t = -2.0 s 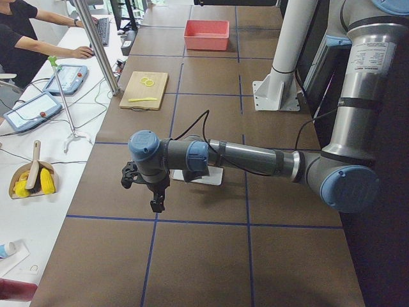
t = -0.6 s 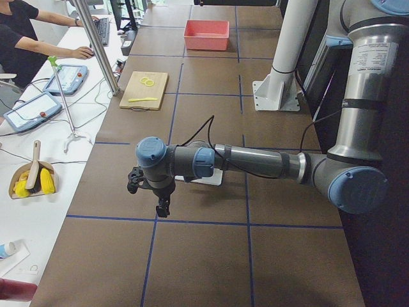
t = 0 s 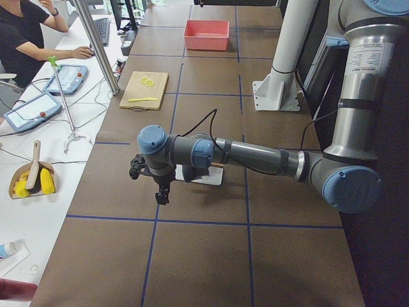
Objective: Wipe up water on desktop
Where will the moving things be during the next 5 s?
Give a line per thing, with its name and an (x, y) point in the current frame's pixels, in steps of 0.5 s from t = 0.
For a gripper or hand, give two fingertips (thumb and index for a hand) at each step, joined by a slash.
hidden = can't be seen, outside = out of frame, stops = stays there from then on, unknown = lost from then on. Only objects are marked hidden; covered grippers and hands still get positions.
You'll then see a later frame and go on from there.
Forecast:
dark grey cloth: (196, 165) (196, 165) (196, 165) (196, 165) (194, 164) (192, 161) (192, 136) (192, 111) (195, 92) (197, 78) (196, 74)
hand on the left: (42, 4)/(40, 1) (37, 4)/(33, 1) (33, 4)/(29, 1) (31, 5)/(27, 2) (32, 7)/(29, 3) (38, 9)/(35, 5) (63, 15)/(63, 11) (88, 20)/(92, 17) (95, 22)/(100, 19) stops
robot's left gripper: (167, 201)/(173, 180) (175, 173)/(181, 155) (188, 163)/(192, 146) (190, 165)/(193, 151) (190, 162)/(192, 157) (188, 159)/(188, 158) (186, 149)/(187, 147) (185, 111)/(185, 109) (193, 83)/(192, 82) (193, 73)/(192, 72) (193, 71)/(192, 70)
robot's right gripper: (203, 8)/(201, 3) (203, 9)/(201, 5) (203, 10)/(201, 6) (203, 10)/(201, 6) (203, 10)/(201, 6) (204, 10)/(201, 7) (202, 11)/(200, 7) (200, 17)/(198, 13) (198, 35)/(195, 32) (198, 51)/(196, 48) (202, 57)/(199, 54)

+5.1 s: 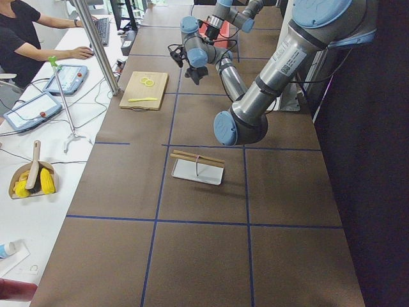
dark grey cloth: (196, 74) (197, 72) (199, 71) (200, 70) (202, 68) (203, 68) (204, 68) (204, 67) (205, 65) (207, 67) (209, 71)
robot's left gripper: (193, 70)/(192, 69) (194, 68)/(193, 67) (196, 68)/(196, 67) (199, 65)/(198, 64) (199, 64)/(199, 63) (201, 64)/(200, 63) (203, 66)/(198, 60) (203, 67)/(194, 55) (196, 67)/(187, 55) (194, 69)/(184, 57) (192, 69)/(182, 57)
robot's right gripper: (203, 59)/(200, 56) (207, 64)/(203, 60) (208, 65)/(203, 59) (209, 67)/(203, 60) (208, 67)/(204, 63) (205, 65)/(204, 65) (205, 65)/(205, 65) (205, 64)/(205, 63) (207, 59)/(207, 59) (211, 57)/(211, 56) (217, 58)/(217, 57)

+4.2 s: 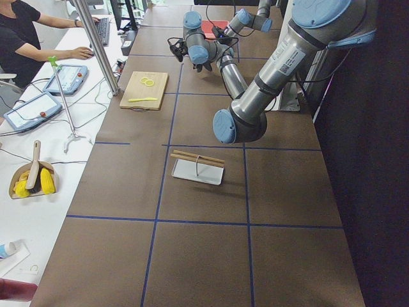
dark grey cloth: (205, 65) (208, 69) (210, 72) (213, 76) (213, 72) (213, 67) (212, 63) (212, 66) (212, 70) (212, 74) (213, 67)
robot's left gripper: (195, 68)/(185, 56) (193, 69)/(184, 57) (189, 70)/(179, 58) (185, 79)/(176, 66) (182, 87)/(174, 73) (181, 92)/(173, 78) (180, 100)/(172, 86) (177, 120)/(173, 104) (178, 151)/(178, 134) (179, 165)/(181, 147) (180, 168)/(182, 149)
robot's right gripper: (208, 58)/(208, 58) (214, 55)/(213, 55) (220, 63)/(219, 63) (219, 79)/(219, 79) (217, 80)/(217, 80) (217, 65)/(217, 65) (218, 59)/(217, 59) (218, 74)/(218, 73) (218, 85)/(218, 85) (218, 72)/(217, 72) (218, 62)/(218, 62)

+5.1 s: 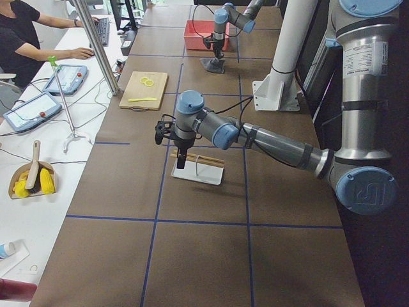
dark grey cloth: (213, 65) (211, 67) (209, 69) (206, 48) (206, 37) stops
hand on the left: (95, 24)/(100, 20) (90, 29)/(95, 28) (86, 35)/(90, 36) (84, 37)/(89, 40) stops
robot's left gripper: (180, 168)/(182, 149) (181, 169)/(183, 151) (181, 170)/(183, 151) (181, 170)/(183, 151) (181, 170)/(183, 152) (181, 169)/(183, 151) (182, 170)/(183, 151) (186, 180)/(189, 161) (191, 202)/(196, 181) (200, 221)/(202, 197) (199, 224)/(200, 200)
robot's right gripper: (218, 62)/(218, 62) (220, 76)/(220, 76) (216, 74)/(216, 74) (210, 41)/(209, 41) (210, 16)/(210, 16) (211, 15)/(211, 14) (210, 20)/(208, 17) (210, 16)/(206, 11) (209, 9)/(206, 4) (210, 5)/(207, 0) (210, 4)/outside

